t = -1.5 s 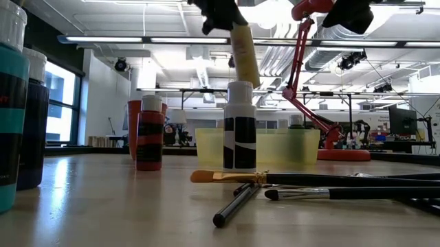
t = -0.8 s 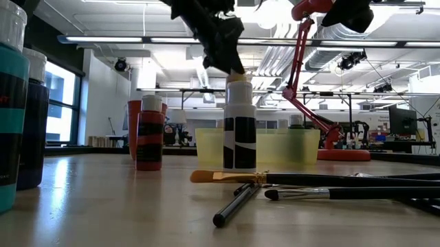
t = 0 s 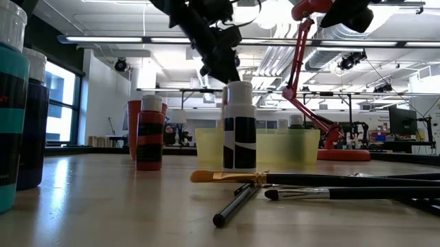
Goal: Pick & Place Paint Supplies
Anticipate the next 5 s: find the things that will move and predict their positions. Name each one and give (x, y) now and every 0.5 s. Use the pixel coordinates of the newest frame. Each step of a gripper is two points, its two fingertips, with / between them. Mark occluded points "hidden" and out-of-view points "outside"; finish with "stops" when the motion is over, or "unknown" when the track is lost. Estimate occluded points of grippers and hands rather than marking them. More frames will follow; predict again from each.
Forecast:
yellow paint bottle: (230, 106) (237, 111) (245, 116) (247, 119) stops
robot's left gripper: (237, 85)/(240, 83) (245, 98)/(248, 96) (249, 101)/(252, 99) (249, 102)/(253, 100) (248, 104)/(254, 100) (248, 104)/(254, 101) (248, 104)/(254, 101) (248, 104)/(254, 101) (247, 104)/(255, 100) (250, 93)/(259, 88) (251, 65)/(261, 57)

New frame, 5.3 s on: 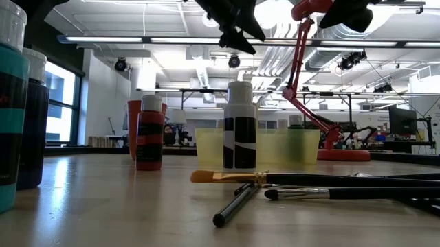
robot's left gripper: (254, 52)/(262, 39) (243, 34)/(248, 17) outside outside outside outside outside outside outside (127, 28)/(124, 22) (124, 54)/(115, 45)

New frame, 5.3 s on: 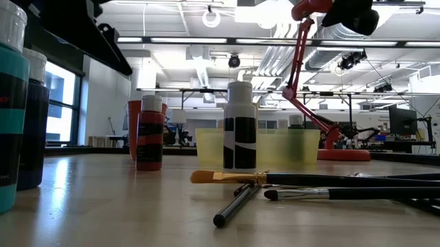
red paint bottle: (150, 133) (150, 133) (150, 133) (150, 133) (150, 133) (150, 133) (150, 133) (150, 133) (150, 133) (150, 133) (155, 116)
robot's left gripper: (132, 73)/(119, 63) (144, 106)/(138, 100) (156, 101)/(147, 90) (162, 115)/(157, 105) (160, 115)/(156, 106) (161, 114)/(157, 107) (162, 114)/(159, 108) (161, 114)/(159, 108) (161, 113)/(160, 109) (161, 113)/(160, 109) (163, 103)/(162, 98)

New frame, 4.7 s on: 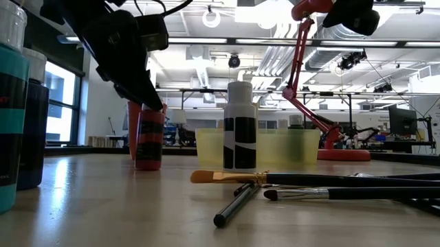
red paint bottle: (150, 132) (158, 105) (203, 45) (212, 72) (219, 96) (219, 112) (221, 124) (222, 132) (224, 136) stops
robot's left gripper: (159, 113)/(159, 109) (171, 82)/(170, 76) (207, 29)/(210, 24) (217, 61)/(222, 57) (221, 86)/(226, 83) (223, 105)/(228, 103) (222, 111)/(228, 110) (223, 121)/(229, 120) (227, 127)/(233, 126) (226, 128)/(234, 127) (224, 131)/(233, 129)
robot's right gripper: (325, 26)/(325, 26) (325, 26)/(325, 26) (327, 18)/(327, 18) (330, 16)/(330, 17) (331, 18)/(331, 18) (332, 22)/(332, 22) stops

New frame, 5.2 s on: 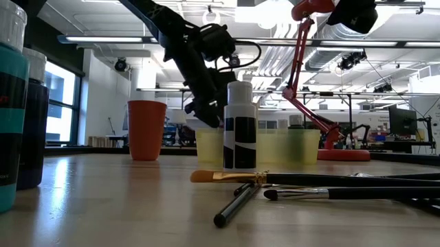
robot's left gripper: (222, 132)/(234, 130) (214, 135)/(228, 134) (216, 135)/(230, 133) (217, 132)/(230, 129) (216, 113)/(229, 107) (205, 69)/(213, 54) (189, 11)/outside outside (180, 5)/outside (216, 51)/(210, 23) (222, 57)/(223, 32)
robot's right gripper: (330, 23)/(330, 24) (330, 23)/(330, 24) (330, 23)/(330, 24) (330, 23)/(330, 24) (330, 24)/(330, 24) (330, 24)/(330, 24) (328, 21)/(328, 22) (321, 13)/(321, 13) stops

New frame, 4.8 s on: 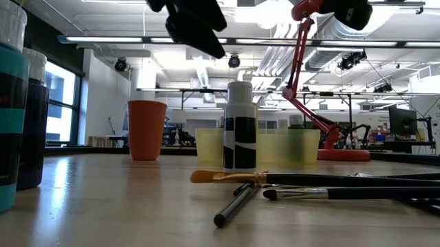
robot's left gripper: (221, 55)/(222, 29) (224, 55)/(226, 29) (225, 55)/(230, 28) (232, 88)/(237, 67) (240, 103)/(252, 85) (239, 106)/(250, 84) (235, 108)/(245, 88) (230, 124)/(238, 106) (237, 119)/(246, 99) (250, 110)/(263, 86) (255, 107)/(268, 83)
robot's right gripper: (320, 12)/(320, 12) (317, 8)/(317, 8) (314, 6)/(314, 6) stops

